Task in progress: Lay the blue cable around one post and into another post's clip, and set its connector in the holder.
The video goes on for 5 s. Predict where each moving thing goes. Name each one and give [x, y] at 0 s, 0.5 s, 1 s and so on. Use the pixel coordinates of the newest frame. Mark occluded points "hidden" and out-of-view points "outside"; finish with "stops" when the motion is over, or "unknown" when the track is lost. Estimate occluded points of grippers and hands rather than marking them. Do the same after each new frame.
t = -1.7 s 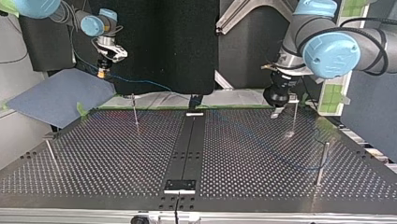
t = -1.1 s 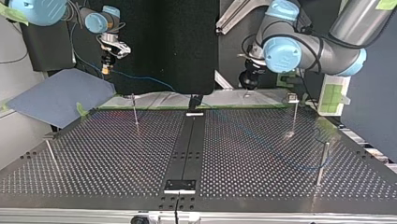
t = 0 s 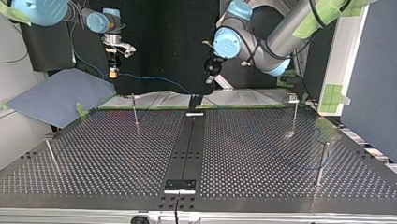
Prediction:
robot's left gripper: [208, 78] [196, 61] [189, 69] [180, 78] [174, 83] [173, 79] [176, 84] [174, 91] stops

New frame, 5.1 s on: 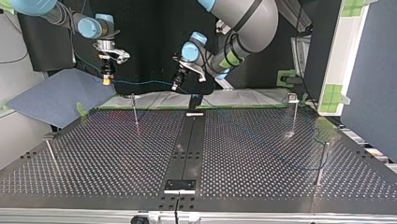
blue cable: [227, 116] [224, 114] [221, 112] [221, 111] [221, 112] [221, 112] [221, 114] [221, 117] [220, 120] [220, 123] [220, 124]
robot's left gripper: [174, 89] [166, 87] [161, 87] [160, 87] [159, 90] [160, 91] [160, 94] [162, 98] [162, 102] stops
robot's right gripper: [108, 80] [98, 85] [87, 87] [89, 86] [90, 89] [91, 91] [93, 93] [95, 95] [95, 99] [93, 104] [95, 104]

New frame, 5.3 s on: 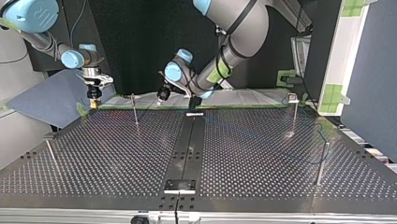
robot's left gripper: [159, 102] [156, 97] [145, 92] [140, 87] [137, 88] [135, 86] [141, 84] [147, 82] [147, 81] [150, 81] [153, 79]

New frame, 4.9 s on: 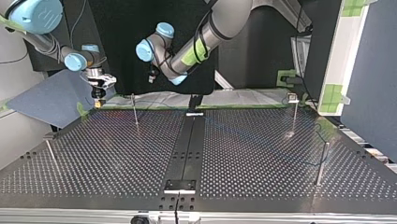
robot's left gripper: [153, 79] [153, 82] [156, 77] [157, 79] [158, 79] [159, 84] [162, 86] [159, 93] [159, 95] [160, 96] [162, 98]
robot's right gripper: [100, 103] [101, 103] [102, 102] [108, 95] [105, 93] [102, 93] stops

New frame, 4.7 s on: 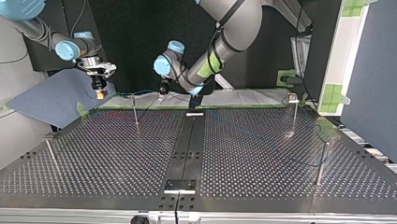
blue cable: [223, 118] [223, 119] [222, 121] [222, 122] [220, 123] stops
robot's left gripper: [160, 97] [162, 98] [161, 99] [160, 97] [156, 97] [156, 100] [158, 99] [159, 99] [160, 100] [161, 103] [161, 107]
robot's right gripper: [102, 94] [102, 94] [102, 94] [101, 95] [95, 100] [94, 101] [96, 100] [97, 100] [97, 101] stops

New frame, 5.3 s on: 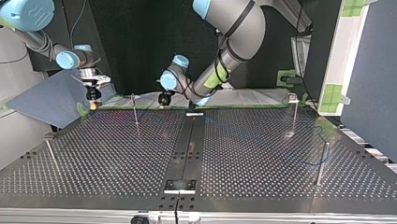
robot's left gripper: [161, 107] [162, 113] [163, 116] [163, 115] [162, 111] [162, 106] [160, 99] [150, 94] [146, 90] stops
robot's right gripper: [96, 105] [94, 108] [94, 110] [92, 113] [94, 113] [96, 113] stops

